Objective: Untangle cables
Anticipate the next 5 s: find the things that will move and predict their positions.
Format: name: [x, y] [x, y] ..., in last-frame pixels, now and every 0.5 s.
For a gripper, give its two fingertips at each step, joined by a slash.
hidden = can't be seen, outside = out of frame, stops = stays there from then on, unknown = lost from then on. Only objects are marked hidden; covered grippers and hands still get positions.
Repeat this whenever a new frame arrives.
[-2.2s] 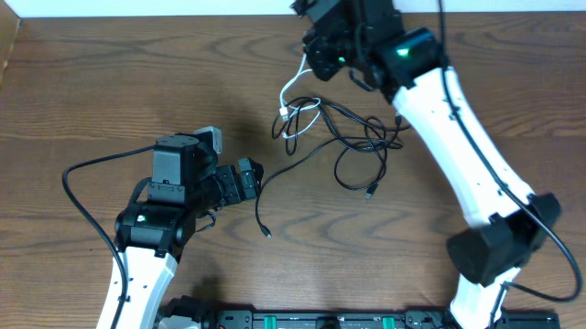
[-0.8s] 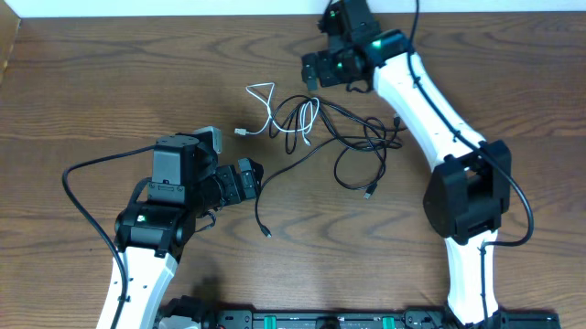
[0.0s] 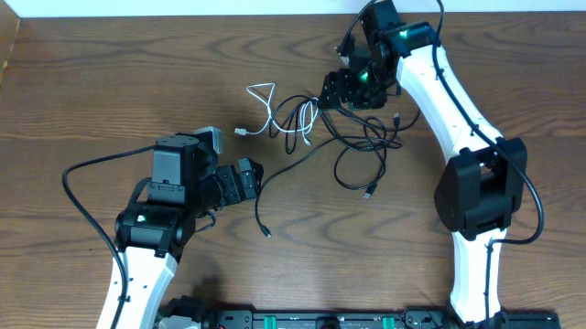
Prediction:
white cable: [282, 114] [282, 114] [280, 114] [280, 113] [279, 113] [293, 106] [309, 97] [327, 89] [346, 103] [358, 102] [369, 96]
tangled black cables: [340, 143] [340, 143] [340, 143] [340, 143] [340, 143] [341, 143] [342, 143] [350, 142] stops
robot's right gripper: [320, 105]/[347, 107] [315, 116]/[333, 116] [302, 124]/[315, 122] [302, 122]/[310, 121] [303, 123]/[303, 123] [319, 109]/[319, 109] [338, 83]/[338, 83] [356, 30]/[356, 30] [374, 13]/[374, 13] [399, 21]/[399, 21] [457, 23]/[457, 23]

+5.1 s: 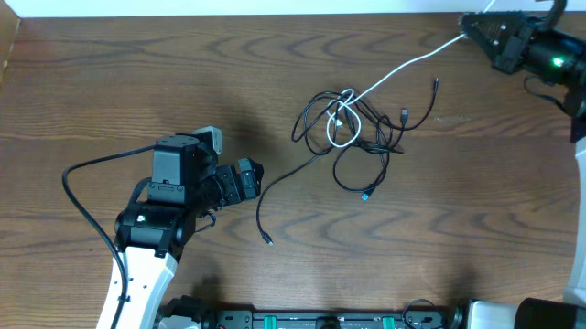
white cable: [371, 95] [383, 94] [392, 93] [392, 91] [385, 92] [380, 91] [373, 90] [359, 91] [347, 89] [338, 89] [340, 87]
tangled black cables: [352, 143] [355, 144] [358, 144] [356, 144] [355, 144] [355, 144] [355, 143] [354, 144] [352, 145] [340, 146] [325, 148]
robot's left gripper: [220, 178]/[260, 168] [220, 178]/[260, 168] [220, 178]/[260, 168] [223, 178]/[262, 167] [275, 151]/[315, 154] [305, 147]/[345, 158] [305, 130]/[349, 145] [307, 126]/[351, 142] [319, 126]/[363, 144] [285, 122]/[328, 131] [245, 124]/[288, 126]
robot's right gripper: [466, 20]/[466, 20] outside [486, 17]/[486, 17] [485, 27]/[485, 27] [475, 29]/[475, 29] [460, 29]/[460, 29] [434, 30]/[434, 30] [378, 40]/[378, 40] [341, 46]/[341, 46] [335, 56]/[335, 56] [386, 29]/[386, 29]

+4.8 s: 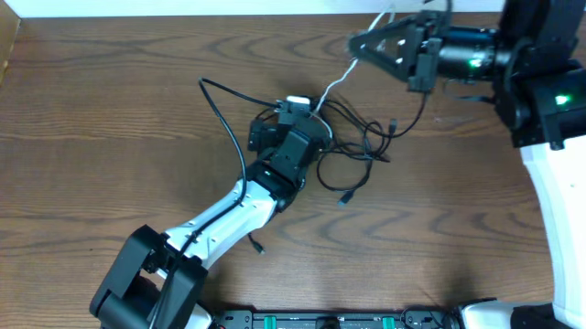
white cable: [333, 90] [351, 84] [381, 87] [400, 91] [422, 105] [436, 119] [426, 124] [416, 125] [414, 122] stops
tangled black cables: [330, 146] [318, 150] [317, 153] [315, 155] [333, 160] [352, 164] stops
robot's left gripper: [260, 121]/[303, 125] [238, 128]/[281, 130] [232, 130]/[274, 131] [209, 138]/[251, 134] [270, 148]/[307, 157] [316, 154]/[341, 171] [311, 138]/[335, 161] [288, 158]/[322, 183] [289, 140]/[319, 172] [306, 132]/[330, 166] [328, 143]/[344, 181]
robot's right gripper: [356, 44]/[356, 44] [444, 13]/[444, 13] [535, 6]/[535, 6] [574, 11]/[574, 11] [580, 36]/[580, 36] [569, 51]/[569, 51] [529, 60]/[529, 60] [522, 58]/[522, 58] [507, 54]/[507, 54] stops

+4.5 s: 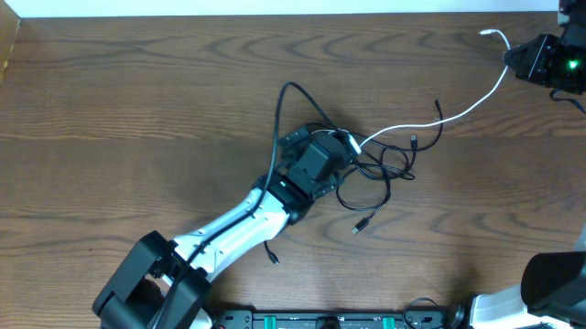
white cable: [412, 123] [412, 123] [412, 123] [412, 123] [412, 123] [410, 128] [411, 130] [414, 123] [407, 107] [450, 76] [476, 71]
tangled black cables: [354, 164] [354, 164] [354, 164] [354, 164] [354, 164] [350, 165] [350, 170] [363, 173] [377, 166] [435, 138] [459, 132]
robot's left gripper: [306, 132]/[330, 166] [328, 143]/[344, 181] [336, 150]/[342, 174] [332, 148]/[335, 157] [324, 122]/[325, 123] [274, 148]/[275, 149] [281, 196]/[283, 196] [289, 210]/[321, 213] [291, 193]/[333, 197] [292, 188]/[335, 191] [293, 187]/[335, 191]
robot's right gripper: [508, 55]/[508, 55] [509, 56]/[509, 56] [509, 57]/[509, 57] [508, 59]/[508, 59] [508, 59]/[508, 59] [508, 59]/[508, 59] [508, 58]/[508, 58] [509, 25]/[509, 25] outside outside outside

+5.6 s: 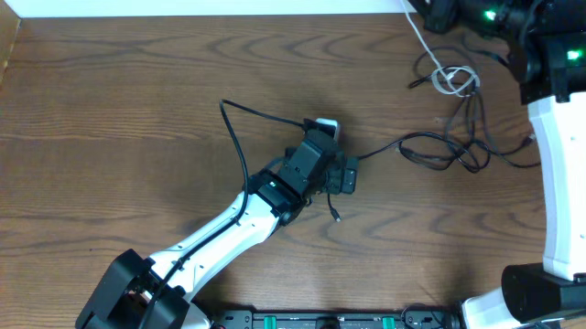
white cable: [447, 69] [401, 81] [355, 93] [347, 96] [364, 95] [370, 94] [327, 100] [285, 117] [276, 125] [275, 123] [272, 117]
tangled black cables: [451, 133] [415, 141] [380, 149] [373, 151] [371, 151] [355, 162] [293, 208] [286, 207] [281, 207] stops
robot's left gripper: [314, 156]/[356, 163] [317, 147]/[359, 158] [323, 114]/[367, 133] [346, 106]/[359, 111] [352, 106]/[354, 107] [337, 77]/[339, 78] [316, 71]/[318, 72] [282, 47]/[285, 47] [279, 45]/[282, 46] stops
robot's right gripper: outside outside outside outside outside outside [421, 14]/[438, 16] [399, 58]/[435, 48] [340, 119]/[362, 93] [309, 170]/[315, 142] [287, 183]/[289, 160]

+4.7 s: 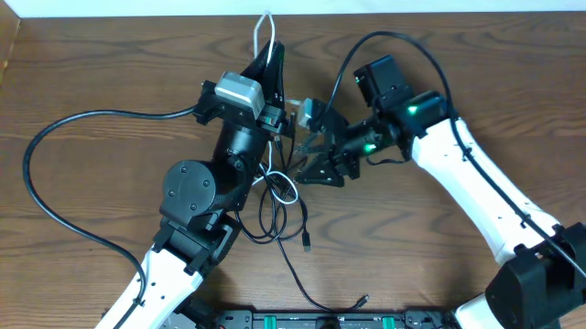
white cable: [273, 121] [271, 115] [269, 110] [282, 111] [291, 122] [266, 123] [265, 132] [264, 136] [262, 139] [264, 135] [279, 101]
tangled black cables: [280, 207] [281, 204] [282, 201] [290, 194] [299, 189] [282, 196] [279, 200] [276, 202] [274, 204] [278, 199] [288, 185]
robot's left gripper: [276, 44]/[279, 45] [276, 44]/[279, 45] [276, 44]/[279, 45] [275, 44]/[278, 44] [263, 39]/[265, 39] [251, 30]/[253, 31] [252, 29]/[255, 29] [254, 28]/[256, 29] [244, 25]/[247, 26] [244, 26]/[247, 26] [260, 41]/[262, 41]
robot's right gripper: [298, 178]/[300, 153] [279, 179]/[284, 154] [282, 167]/[295, 151] [313, 156]/[329, 150] [342, 147]/[371, 145] [318, 122]/[346, 119] [298, 114]/[300, 97] [268, 159]/[256, 137] [256, 168]/[249, 158] [248, 148]/[248, 148] [287, 83]/[287, 83]

